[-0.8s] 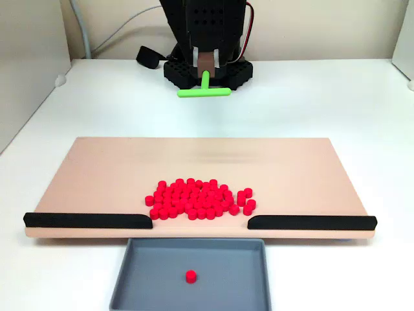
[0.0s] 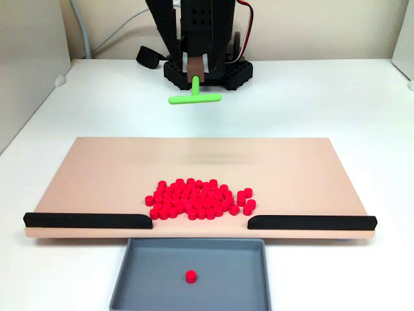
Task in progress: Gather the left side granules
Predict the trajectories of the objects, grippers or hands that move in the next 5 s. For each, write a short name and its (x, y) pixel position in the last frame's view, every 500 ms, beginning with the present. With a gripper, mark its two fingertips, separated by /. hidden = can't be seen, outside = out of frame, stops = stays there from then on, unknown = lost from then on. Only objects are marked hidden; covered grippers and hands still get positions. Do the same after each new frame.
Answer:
green T-shaped pusher with brown handle: (195, 82) (194, 83) (196, 85) (213, 90) (247, 92) (279, 106) (296, 135) (307, 158) (312, 171) (307, 182) (301, 192)
gripper: (188, 73)/(200, 73) (188, 73)/(199, 73) (197, 78)/(209, 79) (214, 77)/(224, 79) (255, 77)/(264, 81) (291, 90)/(299, 95) (316, 128)/(322, 134) (330, 152)/(335, 159) (338, 158)/(343, 165) (330, 168)/(334, 176) (324, 181)/(329, 189)

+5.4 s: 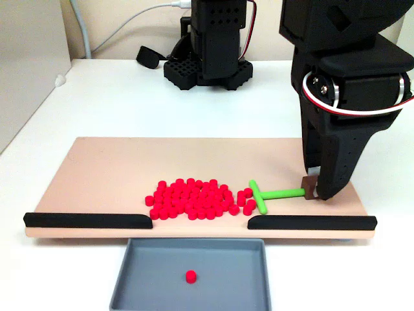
green T-shaped pusher with brown handle: (292, 193) (288, 193) (276, 195) (267, 197) (261, 197) (270, 196) (293, 161) (276, 107) (231, 71) (205, 74) (205, 82)
pile of red granules: (197, 200) (197, 200) (195, 200) (191, 201) stops
gripper: (313, 185)/(316, 194) (305, 188)/(308, 196) (292, 191)/(295, 200) (282, 193)/(284, 202) (274, 194)/(276, 203) (289, 189)/(292, 197) (332, 170)/(336, 178) (298, 87)/(309, 91) (231, 60)/(242, 61) (198, 67)/(210, 67) (195, 79)/(207, 79)

